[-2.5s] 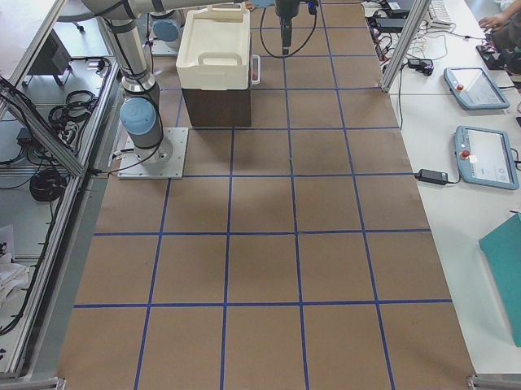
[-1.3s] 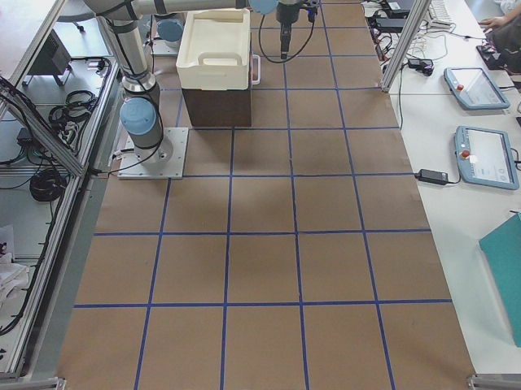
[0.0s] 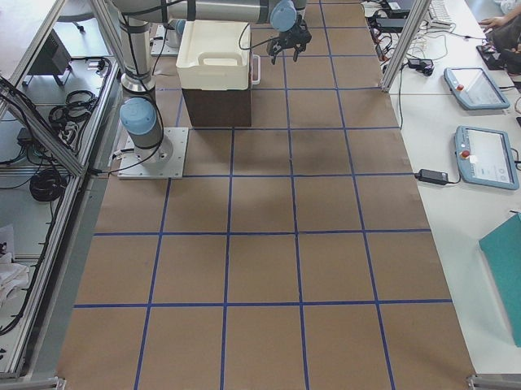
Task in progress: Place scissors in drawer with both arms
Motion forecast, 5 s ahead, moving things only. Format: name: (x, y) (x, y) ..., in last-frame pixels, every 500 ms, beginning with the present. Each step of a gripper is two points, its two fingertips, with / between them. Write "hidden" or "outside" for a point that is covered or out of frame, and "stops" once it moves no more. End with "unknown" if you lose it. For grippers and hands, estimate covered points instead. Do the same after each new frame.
robot's left gripper: outside/(280, 5) outside/(271, 7) (260, 1)/(265, 9) (259, 1)/(263, 8) (259, 5)/(262, 9) (260, 6)/(261, 9) outside/(264, 0) outside outside outside outside
robot's right gripper: (293, 62)/(273, 64) (285, 68)/(265, 65) (277, 71)/(258, 66) (274, 72)/(256, 67) (273, 72)/(255, 67) (272, 74)/(253, 67) (271, 75)/(253, 68) (271, 76)/(253, 70) (271, 77)/(254, 70) (273, 78)/(255, 72) (276, 77)/(258, 72)

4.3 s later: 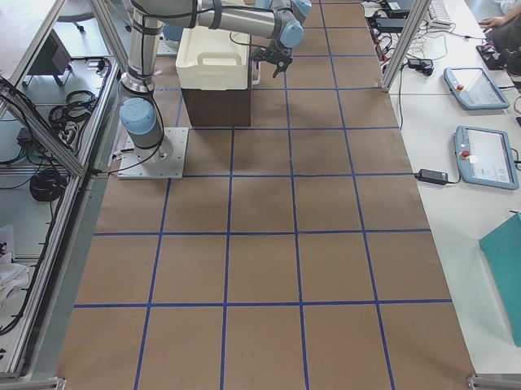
wooden drawer with white handle: (233, 73) (235, 73) (239, 73) (243, 73) (248, 73) (252, 73) (256, 74) (260, 74) (263, 74) stops
robot's right gripper: (272, 77)/(255, 71) (274, 78)/(257, 72) (279, 76)/(261, 72) (285, 73)/(267, 71) (289, 72)/(271, 71) (293, 72)/(275, 71) (298, 74)/(280, 74) (302, 74)/(284, 74) (305, 73)/(287, 73) (309, 74)/(291, 75) (311, 73)/(293, 74)

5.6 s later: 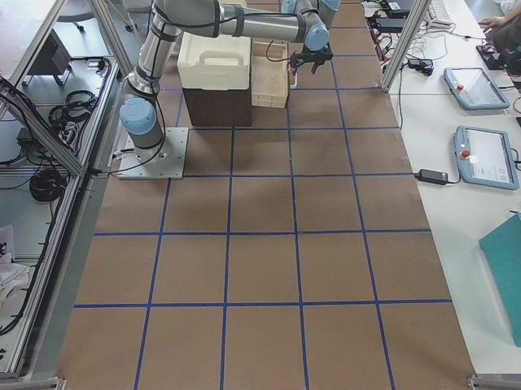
robot's left gripper: outside outside outside outside outside outside outside outside (283, 2)/(277, 2) (283, 35)/(276, 35) (278, 58)/(272, 57)
robot's right gripper: (312, 73)/(294, 75) (314, 72)/(297, 74) (316, 73)/(299, 75) (317, 73)/(300, 75) (324, 65)/(307, 70) (326, 59)/(315, 71) (319, 57)/(315, 71) (308, 55)/(308, 70) (305, 49)/(305, 66) (301, 48)/(301, 64) (304, 57)/(304, 73)

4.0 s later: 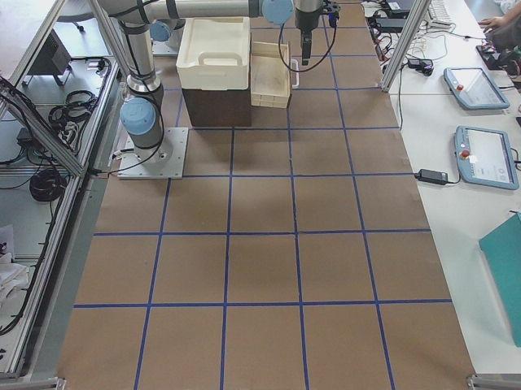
orange-handled scissors: hidden hidden hidden (271, 63) (270, 67) (269, 72) stops
robot's left gripper: (283, 4)/(277, 4) (283, 38)/(276, 37) (278, 59)/(271, 58) (273, 66)/(267, 65) (271, 67)/(265, 66) (276, 67)/(259, 63) (286, 55)/(265, 53) (295, 23)/(274, 25) outside outside outside
robot's right gripper: (305, 49)/(305, 65) (301, 48)/(301, 64) (304, 57)/(305, 74) (305, 61)/(306, 78) (305, 61)/(306, 78) (305, 60)/(305, 77) (305, 61)/(305, 78) (302, 60)/(302, 76) (296, 50)/(295, 66) (293, 46)/(293, 61) (293, 46)/(293, 61)

